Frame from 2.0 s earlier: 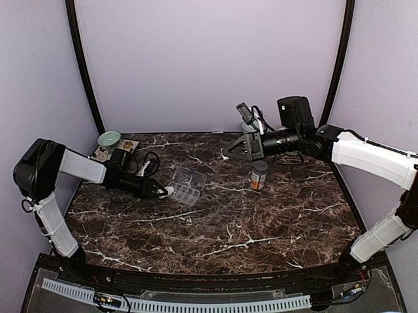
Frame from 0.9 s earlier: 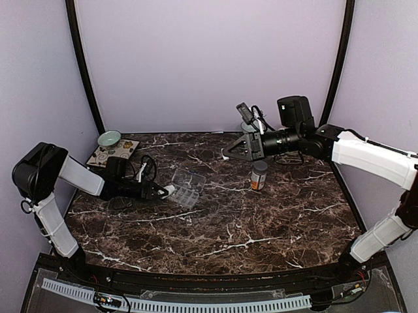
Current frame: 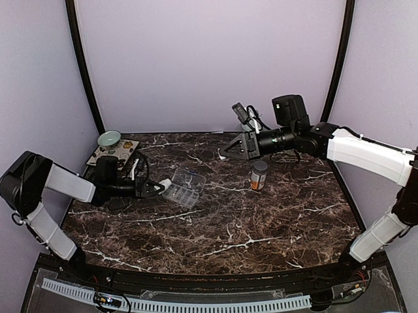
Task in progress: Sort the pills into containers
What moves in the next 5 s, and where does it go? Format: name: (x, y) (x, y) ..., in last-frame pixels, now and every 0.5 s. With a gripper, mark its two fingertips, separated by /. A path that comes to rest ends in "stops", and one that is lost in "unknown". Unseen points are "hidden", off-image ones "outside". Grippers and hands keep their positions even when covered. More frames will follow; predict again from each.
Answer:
small white pill bottle: (163, 186) (165, 173) (168, 157) (168, 156) (172, 157) (179, 160) (185, 161) stops
white bottle cap: (221, 154) (212, 158) (207, 148) (203, 155) (198, 157) (197, 157) (195, 155) (195, 154) (196, 155) stops
robot's left gripper: (161, 189)/(164, 188) (163, 176)/(165, 176) (167, 161)/(166, 162) (169, 158)/(164, 158) (173, 163)/(167, 163) (180, 166)/(175, 165) (185, 166)/(180, 165) stops
robot's right gripper: (220, 153)/(223, 153) (210, 157)/(213, 157) (206, 146)/(208, 146) (201, 154)/(204, 153) (197, 155)/(199, 154) (195, 156)/(197, 155) (194, 154)/(196, 152) (194, 152)/(196, 150) (195, 153)/(197, 151) stops

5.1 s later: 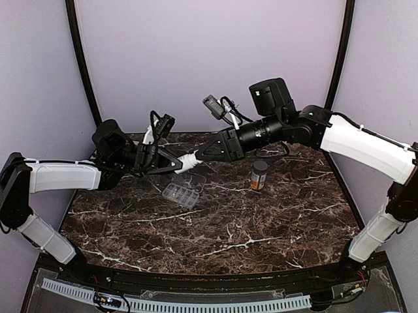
small white pill bottle: (186, 162) (187, 162) (187, 162) (187, 162) (188, 162) (189, 162) (191, 164) (192, 162) (193, 160) (193, 159) (194, 156)
robot's left gripper: (187, 167)/(182, 166) (188, 167)/(182, 166) (188, 167)/(183, 166) (188, 167)/(182, 166) (190, 166)/(185, 166) (191, 166)/(186, 165) (193, 169)/(187, 167) (194, 167)/(188, 166) (196, 164)/(190, 163) stops

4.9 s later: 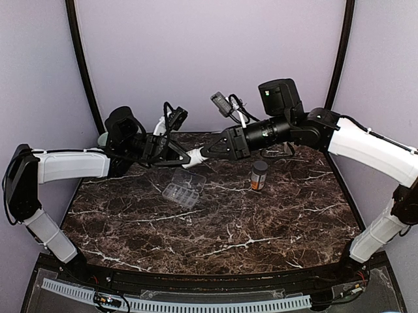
small white pill bottle: (193, 157) (196, 154) (199, 154) (201, 161) (202, 165) hidden hidden (216, 156) (209, 153) (202, 149) (202, 149)
white bottle cap: (202, 154) (204, 150) (206, 149) (207, 157) (206, 161) hidden hidden (220, 151) (214, 147) (208, 143) (208, 143)
robot's left gripper: (196, 162)/(190, 161) (199, 158)/(194, 158) (200, 157)/(199, 159) (202, 164)/(205, 169) (201, 165)/(206, 174) (201, 160)/(208, 169) (201, 152)/(209, 161) (210, 151)/(218, 161) (204, 149)/(213, 158) (199, 152)/(207, 160) (200, 150)/(207, 159)
robot's right gripper: (200, 155)/(203, 153) (201, 151)/(204, 150) (202, 148)/(206, 148) (203, 153)/(208, 154) (204, 159)/(209, 161) (205, 156)/(211, 158) (206, 148)/(212, 151) (195, 145)/(203, 149) (199, 141)/(207, 144) (210, 136)/(218, 138) (215, 144)/(223, 146)

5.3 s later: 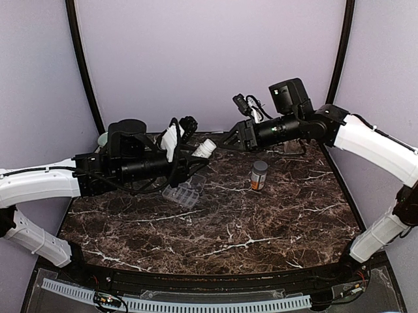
small white pill bottle: (203, 150) (209, 155) (215, 161) (215, 161) (215, 161) (214, 160) (214, 158) (213, 151) (214, 149) hidden hidden
white bottle cap: (210, 145) (216, 150) (221, 155) (222, 156) (221, 156) (220, 155) (219, 154) (219, 146) (219, 144) hidden hidden
robot's left gripper: (201, 152)/(207, 161) (203, 153)/(207, 159) (216, 168)/(217, 173) (214, 167)/(214, 171) (216, 164)/(215, 167) (216, 165)/(215, 168) (215, 162)/(215, 166) (214, 153)/(219, 159) (213, 149)/(220, 157) (213, 143)/(221, 151) (219, 138)/(228, 147)
robot's right gripper: (219, 145)/(228, 146) (226, 142)/(232, 142) (222, 145)/(227, 144) (221, 147)/(225, 146) (219, 151)/(223, 150) (219, 151)/(222, 151) (218, 150)/(220, 150) (216, 141)/(220, 142) (216, 140)/(221, 142) (217, 136)/(223, 139) (210, 131)/(219, 134)

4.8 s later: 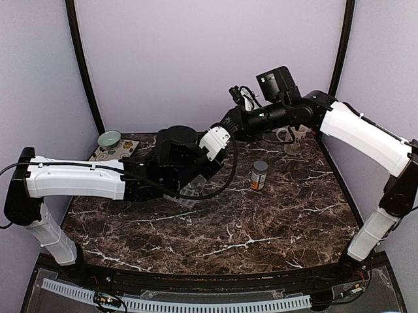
small white pill bottle: hidden (215, 138) (208, 138) (216, 147) (215, 147) (217, 148) (216, 149) (216, 149) (222, 148) (250, 145) (278, 158)
white bottle cap: hidden (220, 131) (213, 132) (222, 142) (221, 142) (226, 142) (225, 142) (225, 141) (231, 140) (255, 139) (279, 152)
robot's left gripper: (217, 138)/(226, 147) (207, 134)/(216, 142) (207, 141)/(211, 147) (217, 154)/(217, 158) (218, 151)/(218, 155) (220, 154)/(219, 157) (219, 154)/(218, 157) (214, 153)/(214, 157) (204, 156)/(208, 163) (186, 153)/(196, 159) (178, 158)/(191, 164)
robot's right gripper: (214, 132)/(222, 135) (217, 126)/(226, 129) (221, 131)/(230, 132) (220, 132)/(228, 133) (218, 140)/(225, 140) (217, 147)/(222, 146) (217, 146)/(222, 146) (215, 145)/(219, 145) (220, 143)/(225, 143) (248, 140)/(255, 139) (277, 152)/(284, 151)

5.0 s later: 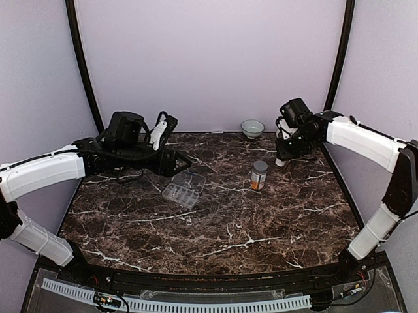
small white pill bottle: (281, 159) (285, 173) (282, 175) stops
white bottle cap: (281, 153) (285, 168) (283, 170) stops
robot's left gripper: (178, 158)/(191, 164) (169, 160)/(190, 165) (161, 162)/(178, 164) (160, 163)/(178, 164) (158, 163)/(178, 164) (160, 163)/(177, 163) (156, 162)/(176, 163) (159, 166)/(178, 166) (160, 169)/(180, 170) stops
robot's right gripper: (279, 155)/(286, 154) (283, 170)/(290, 169) (280, 173)/(287, 172) (279, 173)/(286, 173) (278, 173)/(287, 172) (280, 157)/(293, 156) (267, 142)/(281, 142) (254, 154)/(269, 152) (253, 165)/(268, 162) (253, 168)/(268, 165) (253, 168)/(266, 165)

